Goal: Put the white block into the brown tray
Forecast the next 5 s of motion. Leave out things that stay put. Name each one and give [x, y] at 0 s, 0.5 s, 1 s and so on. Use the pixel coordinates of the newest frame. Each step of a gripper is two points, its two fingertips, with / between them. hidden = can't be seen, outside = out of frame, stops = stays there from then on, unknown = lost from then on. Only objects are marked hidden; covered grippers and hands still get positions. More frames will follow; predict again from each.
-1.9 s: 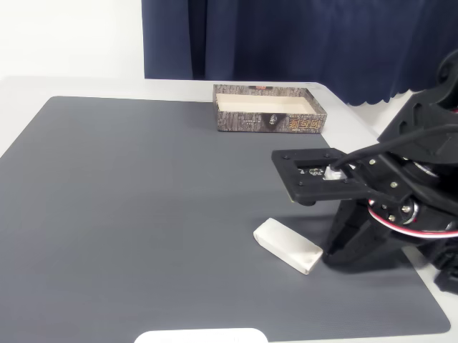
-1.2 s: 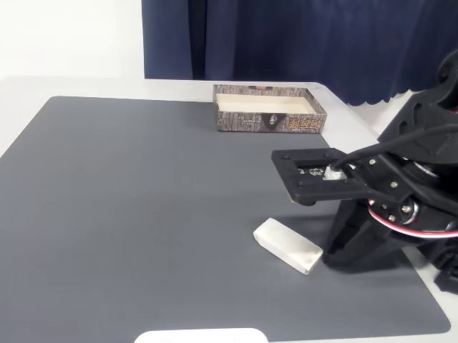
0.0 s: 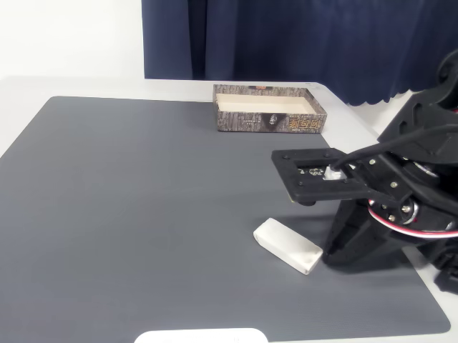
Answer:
gripper: [336, 260]/[336, 260] [338, 260]/[338, 260] [342, 244]/[342, 244] [317, 233]/[317, 233] [307, 238]/[307, 238] [304, 228]/[304, 228] [305, 227]/[305, 227] [301, 221]/[301, 221] [303, 214]/[303, 214] [311, 218]/[308, 223] [310, 219]/[294, 242]

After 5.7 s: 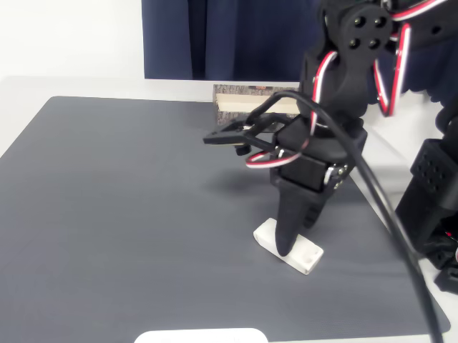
white block: [288, 246] [288, 246] [288, 246] [288, 246] [288, 246] [288, 246] [288, 246] [282, 239] [249, 184] [247, 121] [267, 84]
gripper: [302, 228]/[284, 253] [300, 231]/[280, 255] [300, 236]/[280, 260] [295, 238]/[275, 262] [294, 238]/[276, 261] [295, 240]/[279, 259] [295, 241]/[282, 257] [295, 238]/[281, 253] [257, 183]/[241, 191] [252, 117]/[236, 120] [273, 84]/[260, 86]

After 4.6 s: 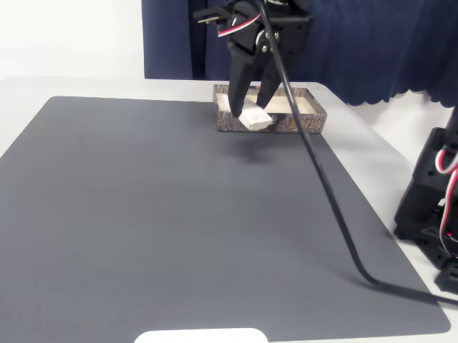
white block: [248, 112] [270, 80] [269, 84] [266, 89] [263, 93] [259, 98] [257, 103] [255, 108] stops
gripper: [255, 111]/[240, 114] [277, 82]/[263, 83] [279, 89]/[267, 91] [273, 86]/[268, 92] [270, 89]/[272, 96] [262, 100]/[263, 107] [259, 100]/[261, 109] [257, 102]/[260, 114] [254, 98]/[254, 116] [248, 90]/[248, 91] [242, 88]/[242, 88]

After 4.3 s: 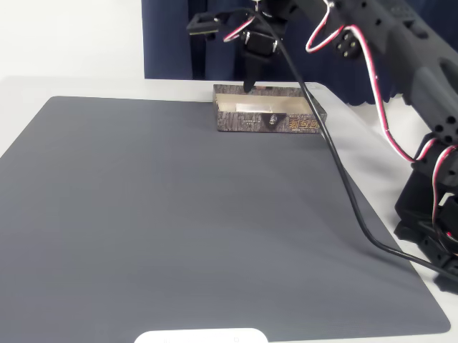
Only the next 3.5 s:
gripper: [251, 90]/[250, 93] [239, 82]/[239, 82] [277, 142]/[277, 142] [346, 202]/[346, 202] [341, 241]/[341, 241] [322, 246]/[323, 246] [330, 252]/[330, 252] [338, 253]/[338, 253]

